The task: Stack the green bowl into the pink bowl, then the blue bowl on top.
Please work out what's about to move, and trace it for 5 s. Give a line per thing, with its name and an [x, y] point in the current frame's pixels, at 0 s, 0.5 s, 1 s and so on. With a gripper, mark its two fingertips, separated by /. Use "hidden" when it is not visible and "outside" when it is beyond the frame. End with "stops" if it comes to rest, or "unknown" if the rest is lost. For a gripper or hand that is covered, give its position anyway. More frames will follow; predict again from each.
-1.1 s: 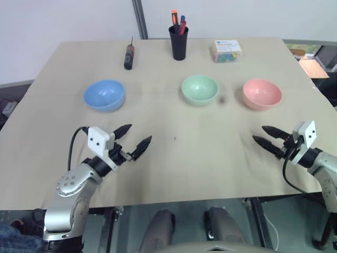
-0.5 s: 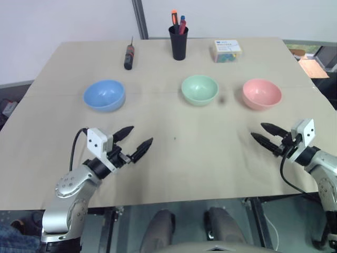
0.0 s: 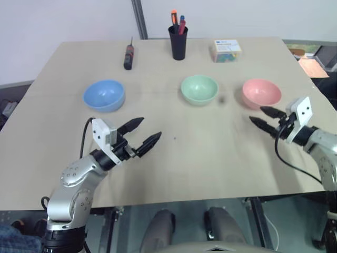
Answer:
pink bowl: [262, 94] [262, 94] [264, 93] [267, 91] [245, 104] [208, 127] [201, 132] [199, 134] stops
left gripper: [144, 118]/[162, 132] [160, 110]/[175, 128] [160, 111]/[175, 129] [159, 112]/[175, 131] [160, 113]/[176, 131] [162, 112]/[177, 132] [163, 112]/[177, 132] [159, 110]/[175, 128] [144, 99]/[162, 113] [128, 104]/[150, 117] [124, 108]/[146, 121]
right gripper: [260, 107]/[249, 116] [261, 90]/[250, 99] [257, 92]/[248, 100] [259, 95]/[252, 101] [242, 113]/[235, 120] [209, 135]/[205, 148] [196, 133]/[198, 153] [200, 115]/[198, 143] [206, 80]/[197, 103] [197, 85]/[190, 102] [194, 94]/[189, 103]

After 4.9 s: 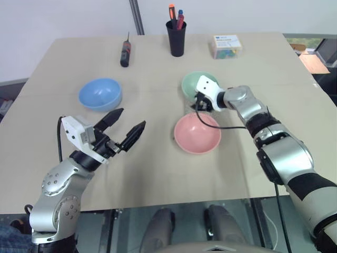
green bowl: [200, 87] [197, 83] [193, 92] [198, 123] [199, 131] stops
blue bowl: [104, 95] [104, 95] [104, 95] [104, 95] [104, 95] [104, 95] [101, 94] [126, 79] [169, 99] [199, 128] [199, 126]
left gripper: [124, 108]/[145, 121] [127, 108]/[149, 122] [134, 106]/[155, 121] [141, 103]/[160, 119] [120, 96]/[142, 106] [102, 95]/[124, 104] [114, 98]/[125, 104] [135, 88]/[143, 92] [178, 96]/[181, 112] [209, 105]/[205, 136] [169, 89]/[180, 113]
right gripper: [195, 94]/[190, 104] [191, 95]/[186, 102] [188, 103]/[185, 115] [188, 120]/[188, 141] [211, 96]/[207, 117] [222, 90]/[215, 109] [222, 87]/[214, 106] [223, 85]/[215, 103] [223, 88]/[215, 106] [224, 90]/[216, 108] [229, 98]/[221, 114]

